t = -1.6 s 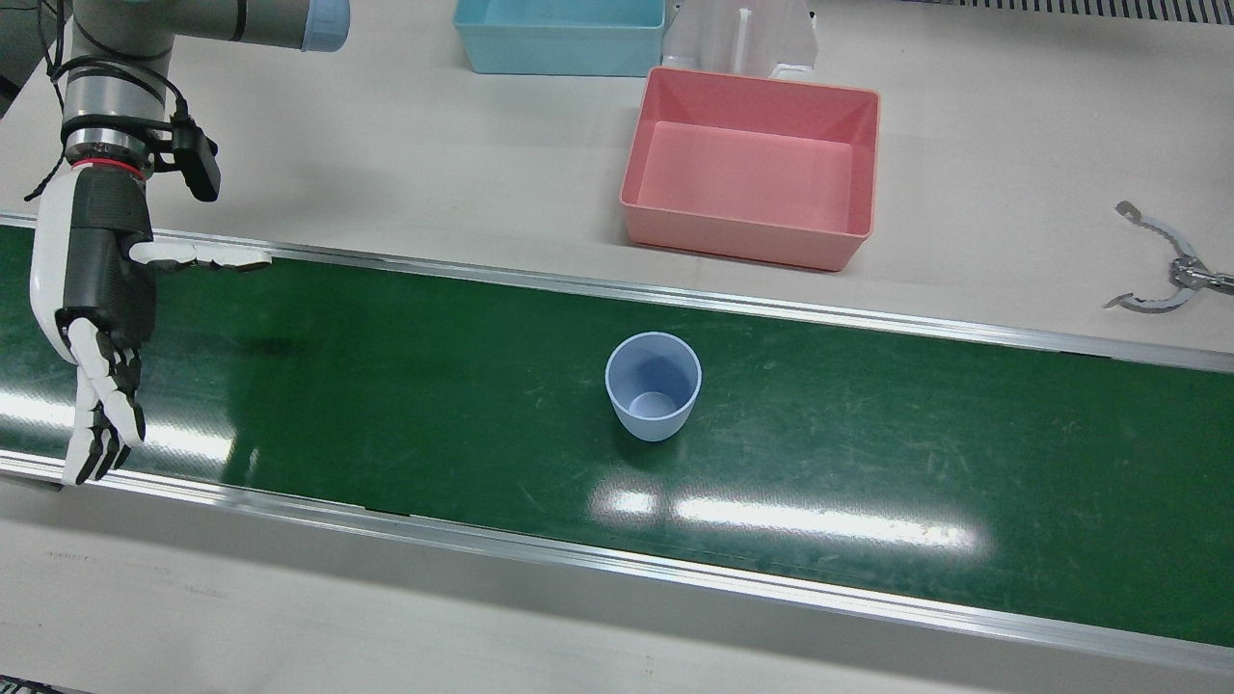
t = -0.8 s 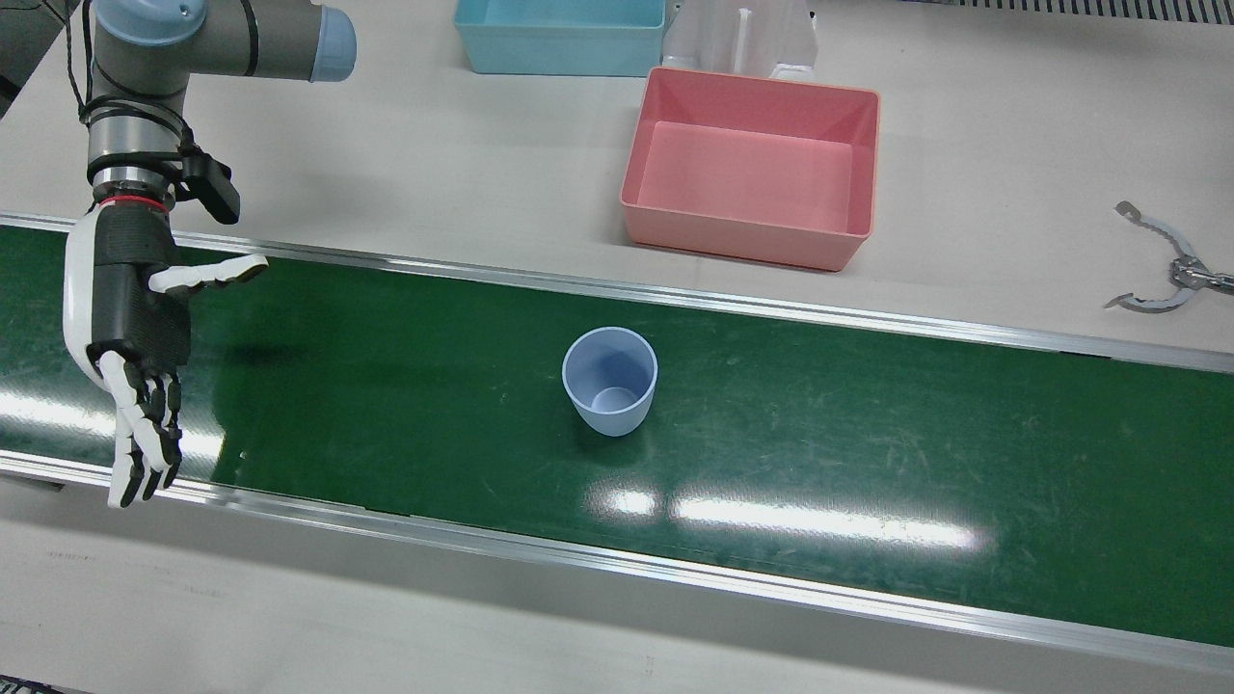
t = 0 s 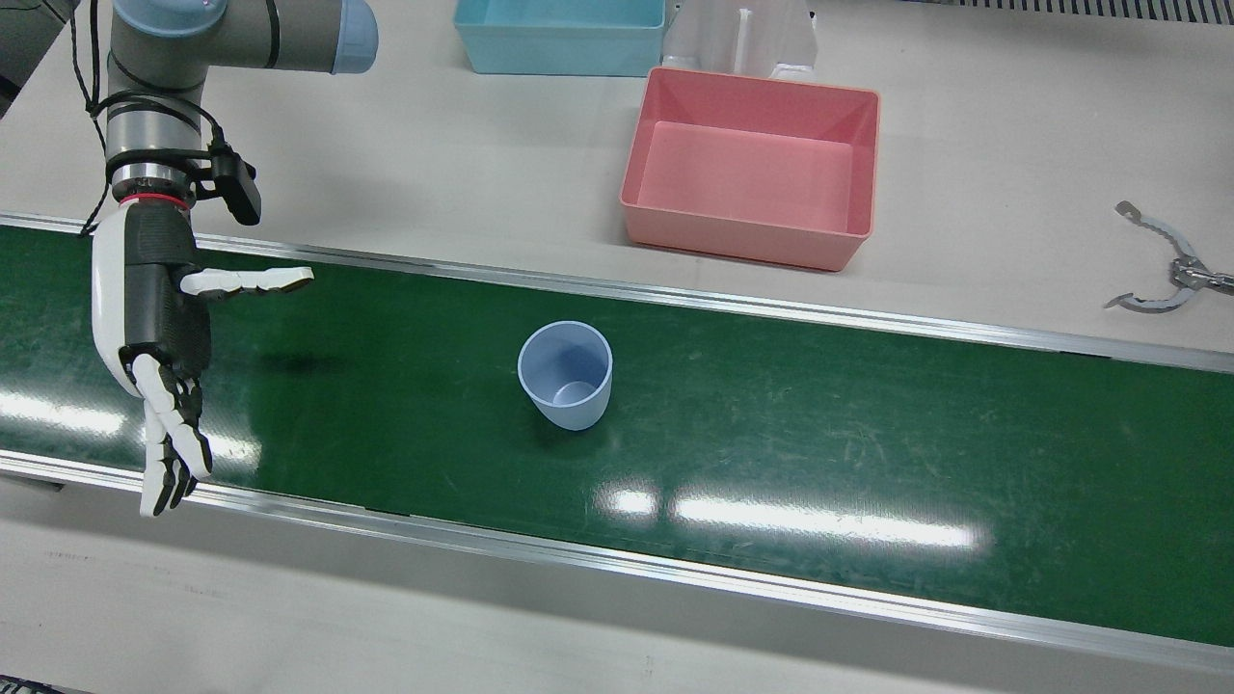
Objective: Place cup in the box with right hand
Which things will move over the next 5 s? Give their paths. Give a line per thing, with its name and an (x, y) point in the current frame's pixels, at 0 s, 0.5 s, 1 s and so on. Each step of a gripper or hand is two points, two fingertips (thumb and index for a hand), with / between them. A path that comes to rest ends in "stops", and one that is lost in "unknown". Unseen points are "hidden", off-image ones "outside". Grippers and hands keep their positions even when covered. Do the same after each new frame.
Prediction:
blue plastic cup: (567, 374) (542, 371) (516, 367) (491, 364) (467, 361) (443, 358) (421, 355) (399, 353) (379, 348) (368, 337) (390, 297)
white five-fingered robot hand: (310, 276)/(204, 472) (334, 279)/(238, 470) (358, 282)/(271, 468) (383, 283)/(306, 465) (409, 273)/(343, 459) (429, 271)/(372, 454) (432, 289)/(380, 453) (435, 307)/(388, 451) (435, 320)/(394, 442) (424, 319)/(400, 414) (433, 281)/(438, 359)

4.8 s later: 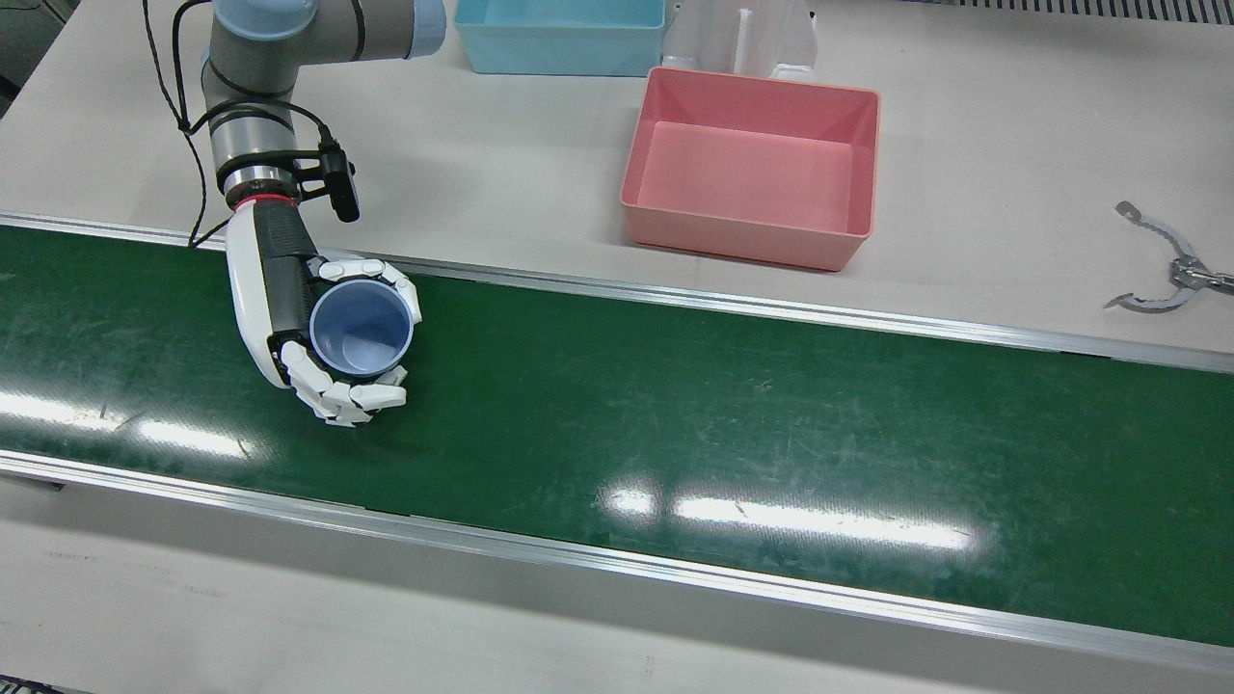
blue plastic cup: (361, 330) (443, 238) (526, 146) (587, 122) (645, 107) (703, 96) (759, 153) (792, 187) stops
white five-fingered robot hand: (416, 318)/(403, 395) (464, 214)/(501, 292) (511, 111)/(600, 190) (570, 87)/(662, 168) (630, 75)/(719, 157) (688, 63)/(773, 147) (712, 57)/(774, 147) (704, 81)/(752, 157) (590, 151)/(631, 204) (374, 210)/(399, 285) outside

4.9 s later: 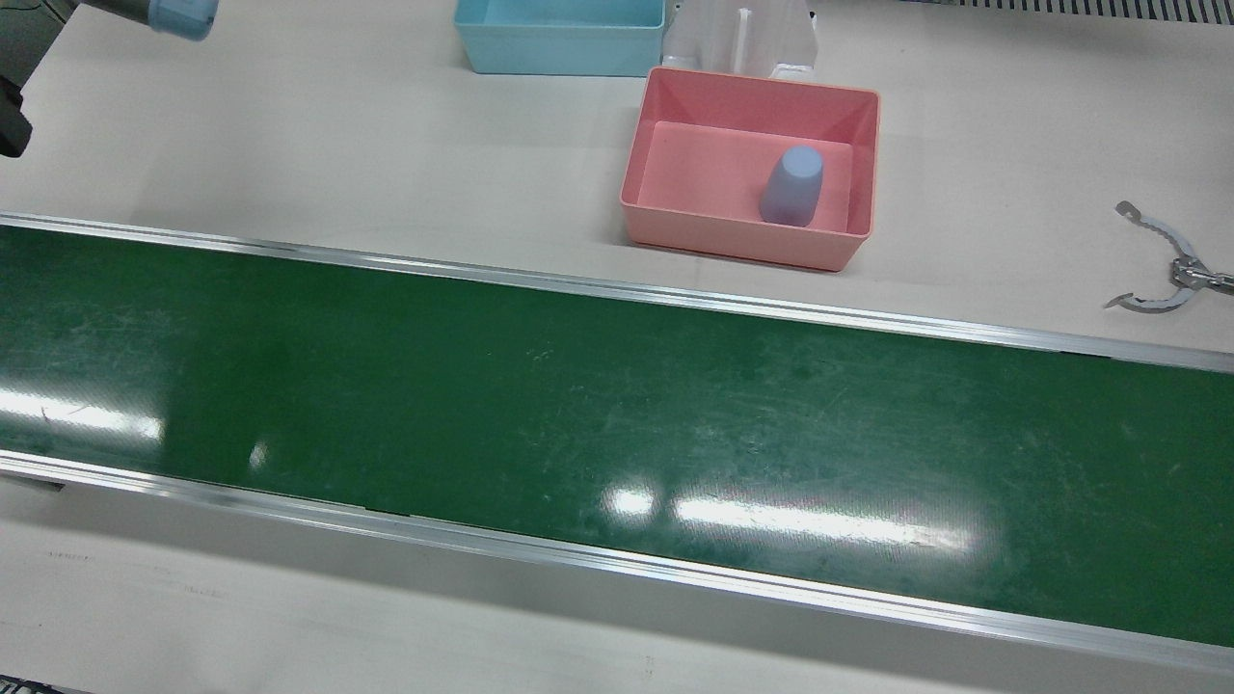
metal reacher claw: (1122, 206)/(1109, 305) (1122, 206)/(1109, 305) (1122, 206)/(1109, 305) (1122, 206)/(1109, 305) (1122, 206)/(1109, 305) (1122, 206)/(1109, 305) (1122, 206)/(1109, 305) (1122, 206)/(1109, 305) (1122, 206)/(1109, 305) (1097, 161)/(1081, 255) (1071, 116)/(1053, 205)

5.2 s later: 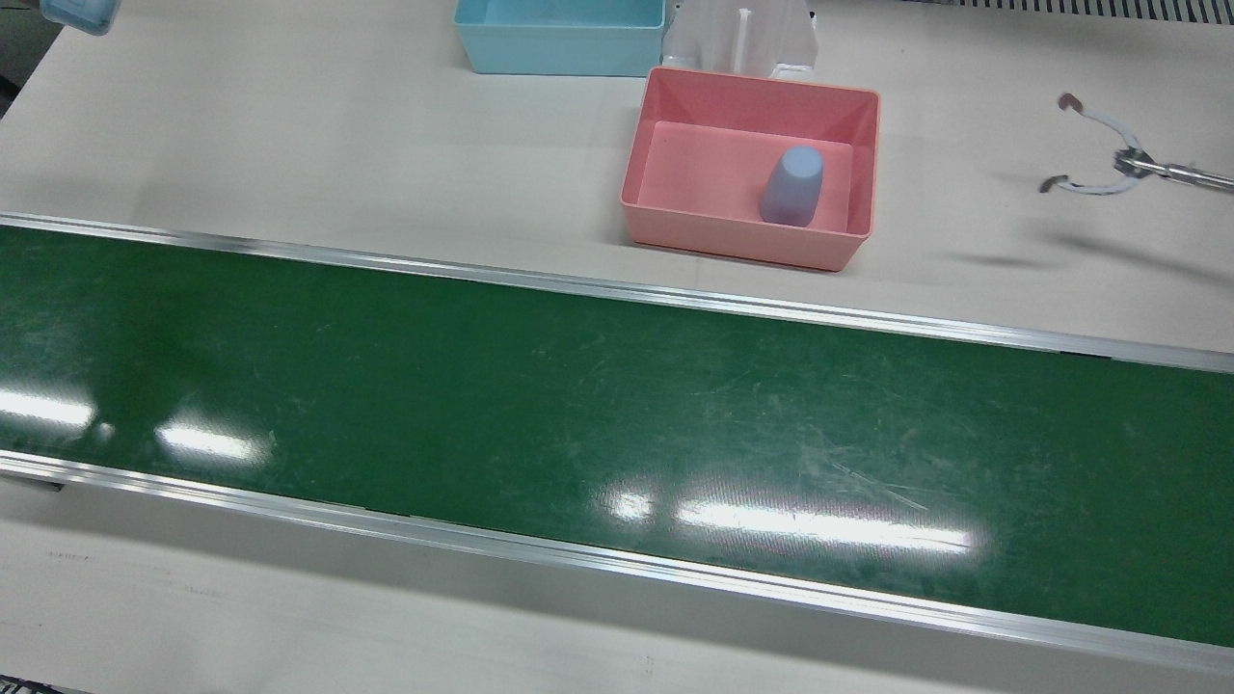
blue plastic cup: (792, 187) (760, 179) (738, 173) hidden hidden hidden hidden hidden hidden hidden hidden
metal reacher claw: (1062, 100)/(1043, 187) (860, 134)/(835, 201) (729, 156)/(700, 210) outside outside (1192, 110)/(1172, 152) (1181, 113)/(1158, 169) (1164, 119)/(1133, 197) (1164, 101)/(1128, 176) (1166, 80)/(1125, 152) (1167, 67)/(1122, 137)

